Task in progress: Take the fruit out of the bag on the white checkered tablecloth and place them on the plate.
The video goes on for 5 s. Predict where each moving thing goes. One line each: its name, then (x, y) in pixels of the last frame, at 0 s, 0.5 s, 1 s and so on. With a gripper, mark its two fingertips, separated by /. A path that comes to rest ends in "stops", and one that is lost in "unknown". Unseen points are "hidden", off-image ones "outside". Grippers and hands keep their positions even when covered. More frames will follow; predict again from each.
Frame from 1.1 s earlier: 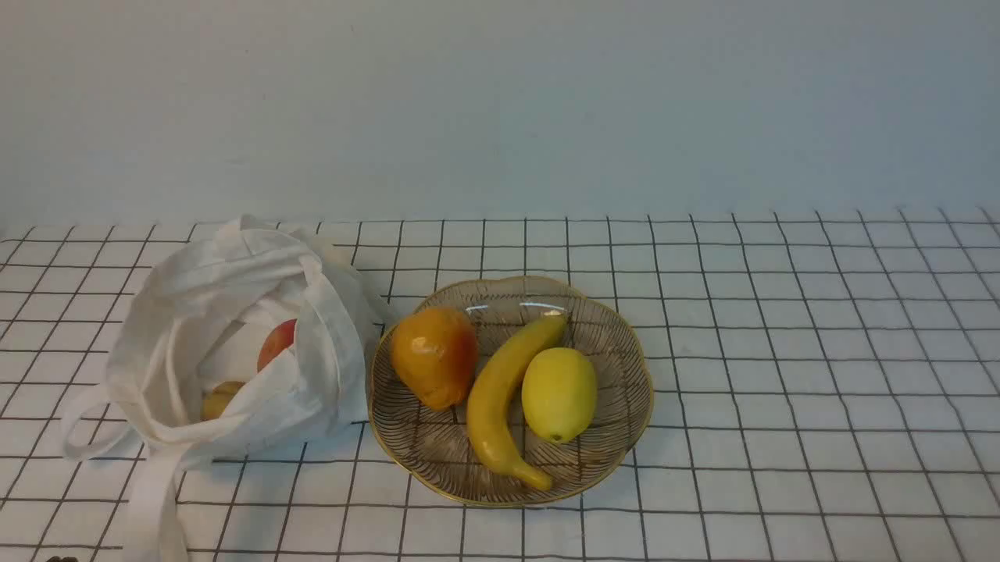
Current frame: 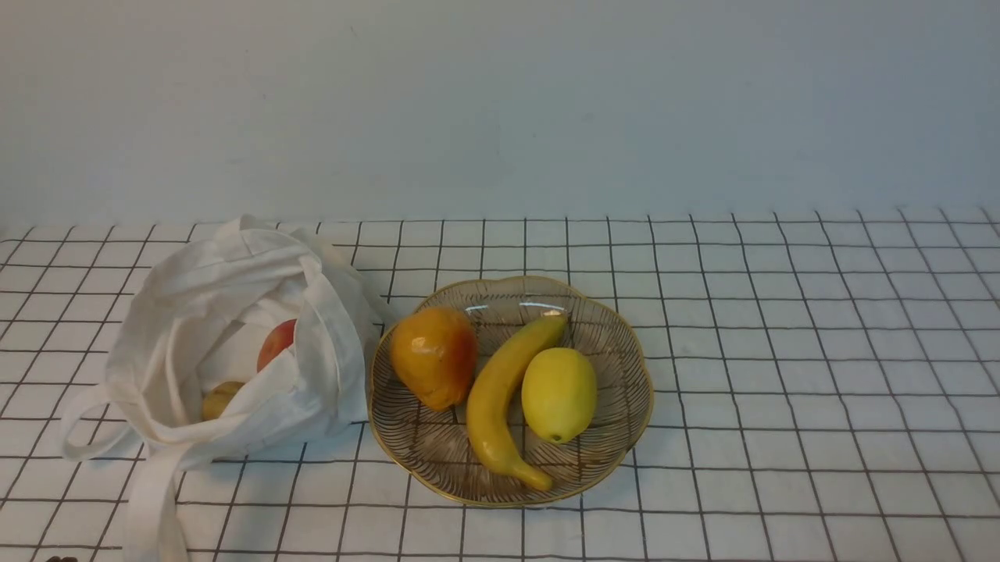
brown kiwi: (228, 404) (228, 404) (228, 404) (228, 404) (228, 404) (228, 404) (228, 407) (227, 422) (293, 427) (364, 431) (434, 435)
white cloth bag: (237, 350) (237, 350) (237, 350) (237, 350) (237, 350) (237, 350) (237, 353) (233, 370) (227, 374) (221, 377) (215, 379)
red fruit: (287, 350) (287, 350) (287, 350) (287, 350) (287, 350) (287, 350) (287, 353) (283, 363) (277, 371) (272, 378) (266, 385)
robot's left gripper: outside (27, 493)/(27, 493) outside (217, 308)/(217, 308) (219, 345)/(222, 346) (205, 380)/(256, 386) (207, 397)/(257, 402) (216, 425)/(257, 427) (138, 312)/(186, 320) (348, 301)/(392, 325) (425, 404)/(466, 427)

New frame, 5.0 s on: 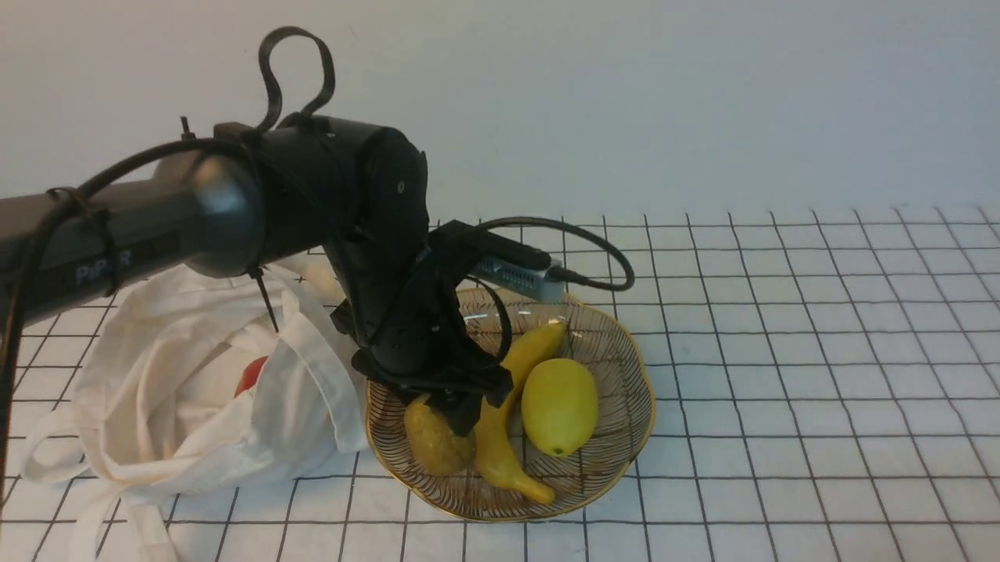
robot's left gripper: (422, 404)/(464, 427) (365, 333)/(404, 352) (138, 60)/(138, 60) outside outside (28, 545)/(28, 545) outside stops

